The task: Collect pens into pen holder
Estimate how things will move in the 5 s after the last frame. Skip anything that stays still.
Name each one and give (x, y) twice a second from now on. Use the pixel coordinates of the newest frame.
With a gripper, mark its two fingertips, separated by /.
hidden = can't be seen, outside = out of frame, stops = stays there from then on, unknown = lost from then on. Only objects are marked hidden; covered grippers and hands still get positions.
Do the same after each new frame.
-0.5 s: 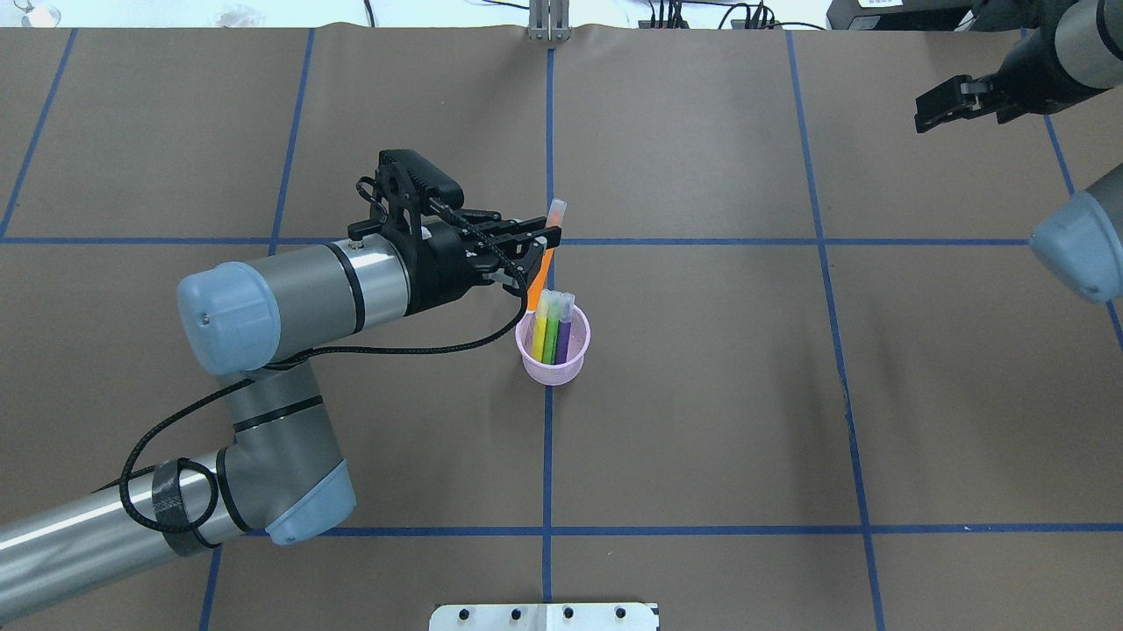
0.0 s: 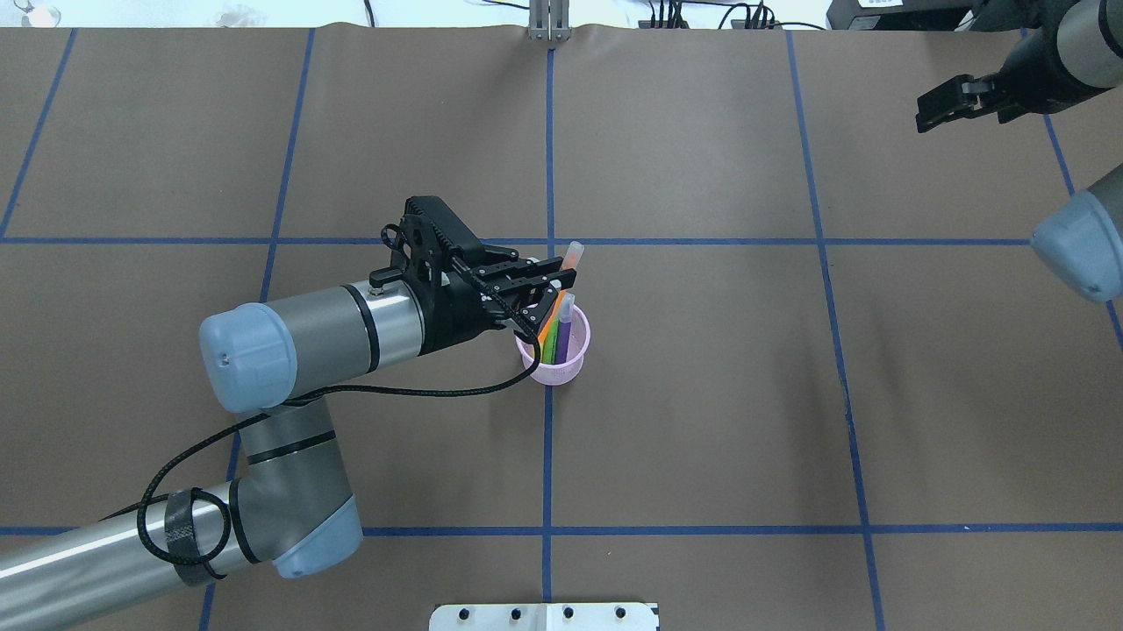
orange highlighter pen: (560, 296) (565, 320) (569, 343) stops
robot's left gripper: (566, 266)/(575, 275) (567, 271)/(576, 280) (568, 269)/(580, 283) (551, 257)/(584, 292) (455, 218)/(501, 263) (268, 154)/(314, 190) (44, 131)/(94, 165) outside outside outside outside
robot's right gripper: (922, 125)/(997, 116) (921, 125)/(996, 116) (921, 124)/(996, 115) (926, 122)/(1002, 113) (1026, 124)/(1101, 110) outside outside outside outside outside outside

